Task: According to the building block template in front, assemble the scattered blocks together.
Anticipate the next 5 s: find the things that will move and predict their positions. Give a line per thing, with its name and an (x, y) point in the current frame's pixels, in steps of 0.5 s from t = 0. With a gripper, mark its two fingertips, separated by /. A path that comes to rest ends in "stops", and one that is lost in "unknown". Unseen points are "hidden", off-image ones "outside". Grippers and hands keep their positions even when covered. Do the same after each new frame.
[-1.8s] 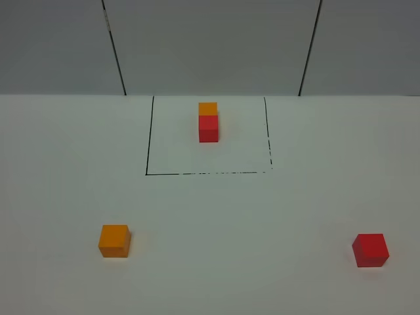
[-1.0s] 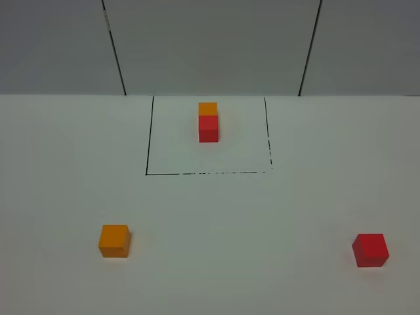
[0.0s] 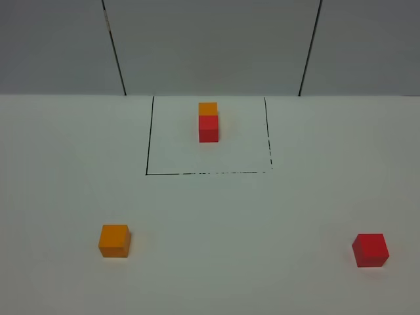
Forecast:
left gripper: outside outside (0, 279)/(36, 268) (4, 248)/(66, 238) (37, 235)/(98, 226) (61, 235)/(123, 231) (75, 244)/(134, 241) (82, 248)/(137, 246) (85, 253)/(138, 253) (86, 257)/(136, 257) (92, 255)/(125, 256)

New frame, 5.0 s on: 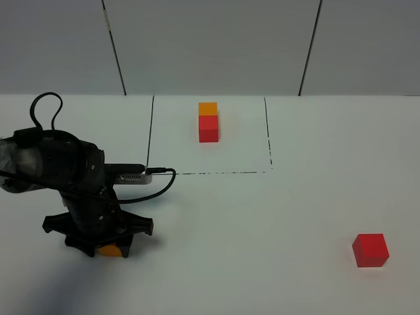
orange cube: (112, 240) (110, 239) (113, 237) (143, 215) (173, 192) (203, 179) (222, 196) (224, 203) (226, 198) (229, 200) (230, 204)
left gripper: (92, 255)/(125, 256) (96, 254)/(125, 255) (100, 250)/(127, 253) (134, 224)/(152, 235) (168, 198)/(176, 216) (201, 181)/(201, 204) (218, 196)/(217, 220) (220, 202)/(219, 226) (222, 199)/(221, 223) (224, 201)/(223, 225) (224, 202)/(224, 228)

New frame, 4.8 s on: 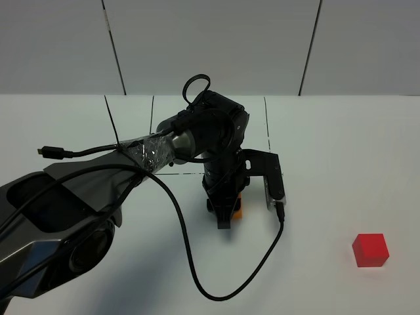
left gripper: (224, 203)/(224, 227) (224, 199)/(223, 228) (224, 195)/(222, 230) (221, 187)/(218, 224) (223, 157)/(229, 190) (133, 121)/(161, 143) (8, 112)/(56, 120) (0, 144)/(2, 135) outside outside outside

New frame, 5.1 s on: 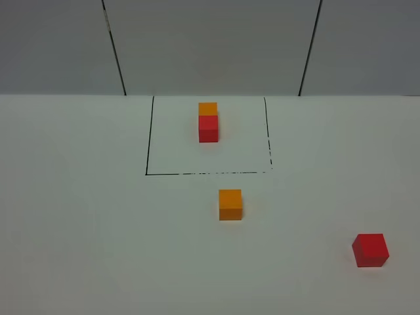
right gripper: outside outside outside outside outside outside outside outside (385, 233)/(419, 244) (360, 238)/(417, 244) (347, 255)/(409, 259)

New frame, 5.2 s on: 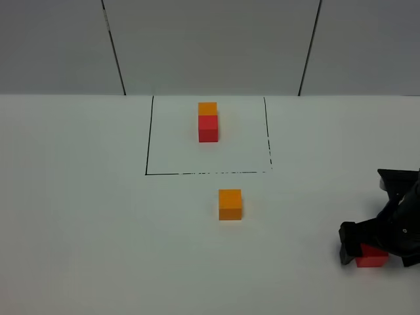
red cube: (371, 250) (371, 250) (371, 250) hidden (301, 186) (281, 195) (265, 199) (262, 200) (260, 203) (257, 203) (256, 204)
right gripper: (344, 263)/(406, 265) (340, 266)/(400, 266) (345, 264)/(396, 262) (331, 240)/(361, 229) (311, 217)/(320, 196) (284, 217)/(284, 193) (271, 219)/(270, 196) (270, 220)/(268, 196) (271, 224)/(268, 200) (268, 225)/(265, 202) (268, 227)/(265, 203)

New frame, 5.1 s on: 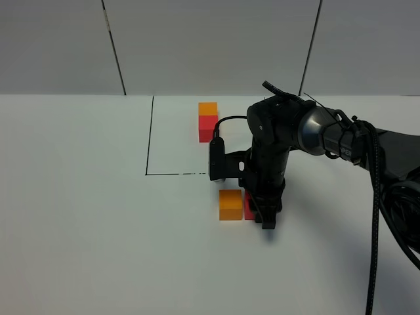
right gripper: (268, 227)/(265, 203) (265, 227)/(263, 203) (265, 228)/(262, 203) (271, 208)/(277, 192) (276, 189)/(292, 181) (284, 177)/(307, 178) (298, 193)/(324, 206) (277, 202)/(285, 178) (259, 224)/(263, 189) (247, 232)/(251, 195) (240, 235)/(245, 197)

